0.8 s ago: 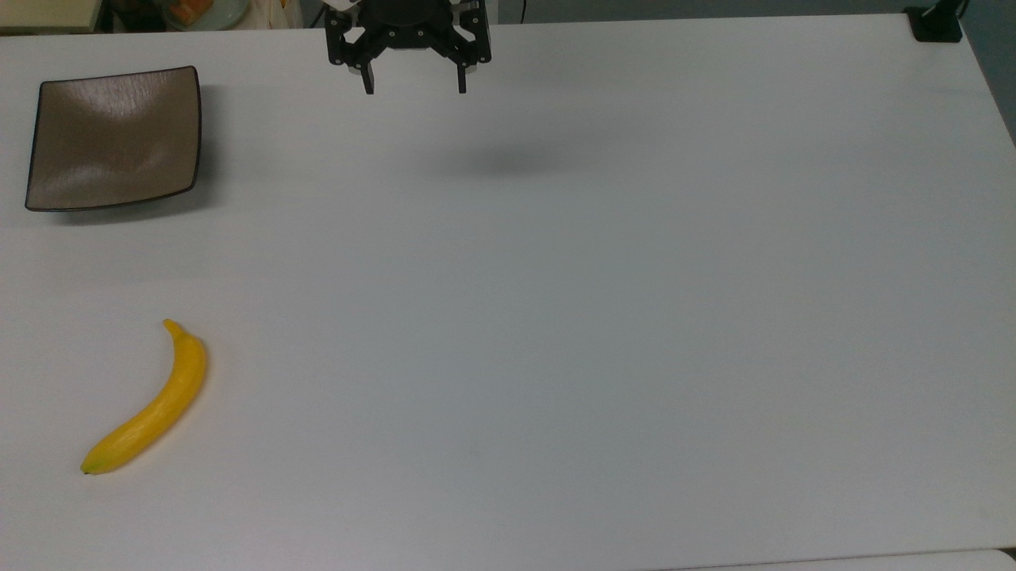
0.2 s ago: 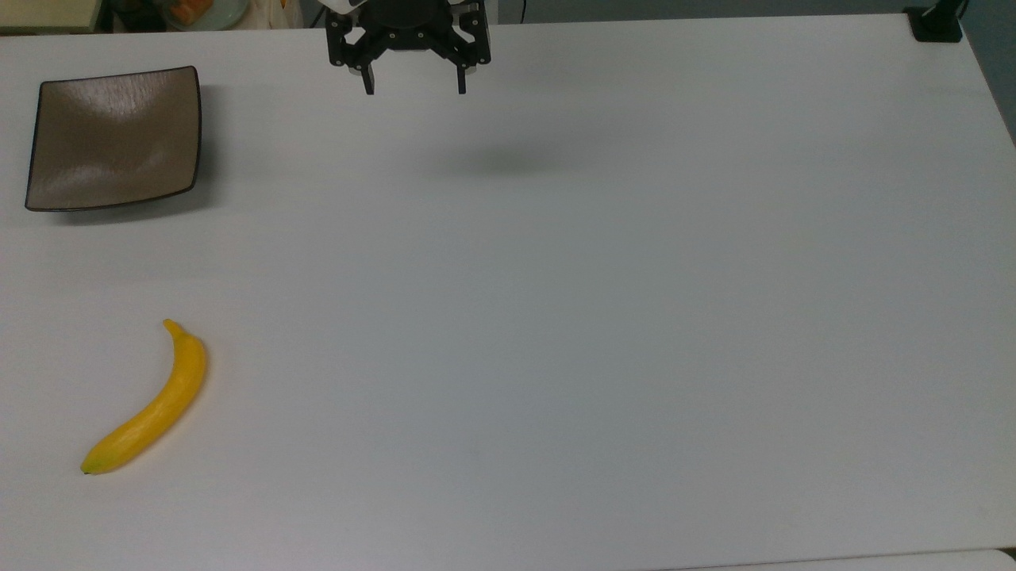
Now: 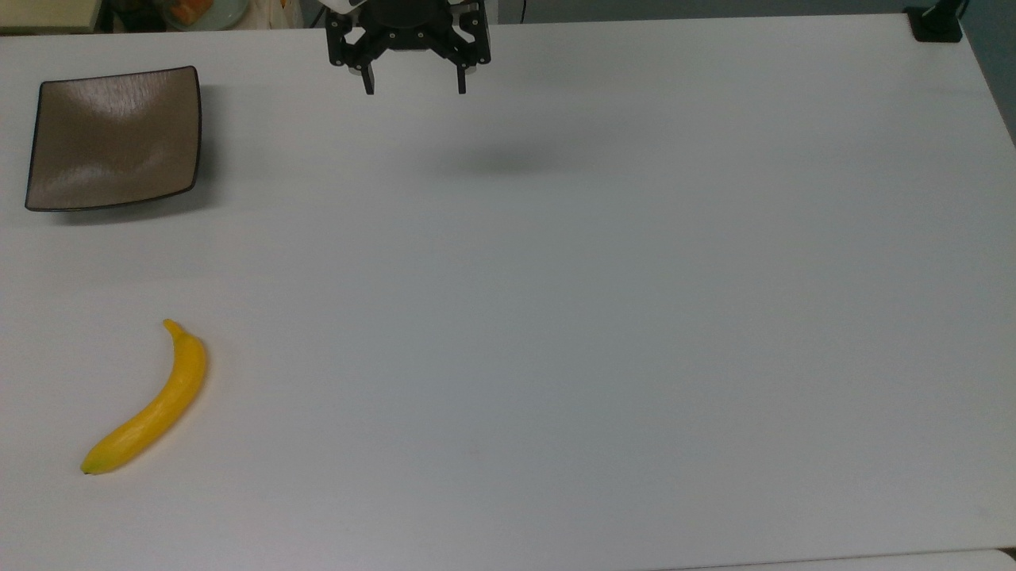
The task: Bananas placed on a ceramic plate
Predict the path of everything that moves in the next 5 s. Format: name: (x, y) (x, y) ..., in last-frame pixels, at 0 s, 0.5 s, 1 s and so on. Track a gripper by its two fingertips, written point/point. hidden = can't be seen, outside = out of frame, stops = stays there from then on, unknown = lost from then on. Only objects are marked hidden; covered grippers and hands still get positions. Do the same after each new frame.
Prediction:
yellow banana: (160, 406) (160, 406) (160, 406) (160, 406) (160, 406) (160, 406) (160, 406) (160, 406) (156, 406) (142, 405) (128, 384)
gripper: (373, 88)/(457, 88) (375, 93)/(458, 92) (361, 126)/(446, 127) (315, 184)/(398, 192) (184, 260)/(260, 285) (104, 317)/(173, 348) (116, 365)/(181, 394) (129, 382)/(190, 412) (140, 390)/(188, 413) (155, 401)/(176, 411) (127, 388)/(149, 399)

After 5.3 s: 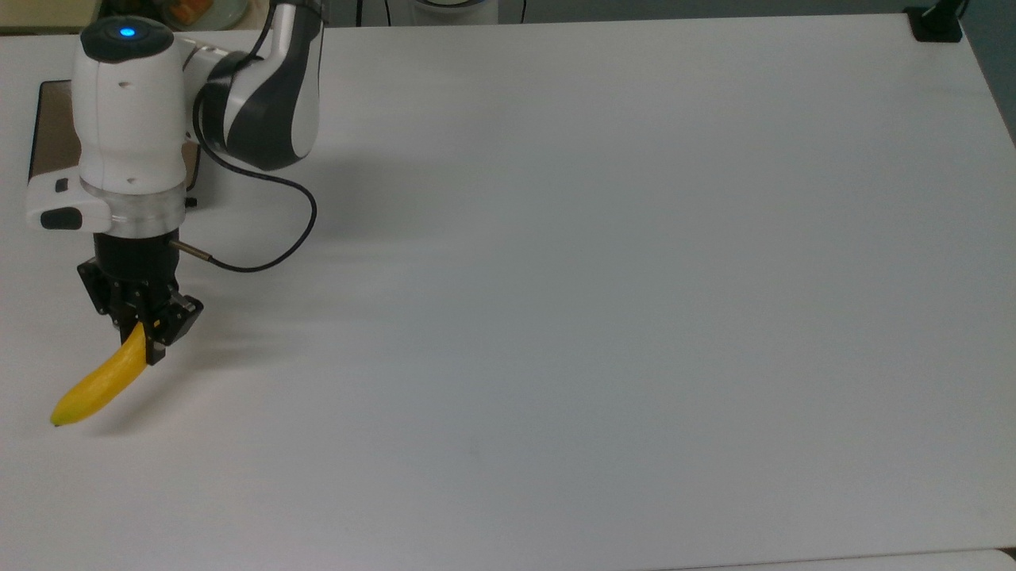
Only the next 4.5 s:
yellow banana: (124, 357) (91, 272) (75, 209) (98, 164) (115, 147) (118, 128) (108, 139) stops
gripper: (131, 351)/(152, 362) (96, 267)/(120, 276) (74, 199)/(100, 205) (96, 151)/(122, 157) (104, 128)/(140, 136) (80, 101)/(153, 118) (111, 124)/(183, 147) (178, 104)/(254, 127) (290, 121)/(373, 132) (359, 119)/(444, 122)

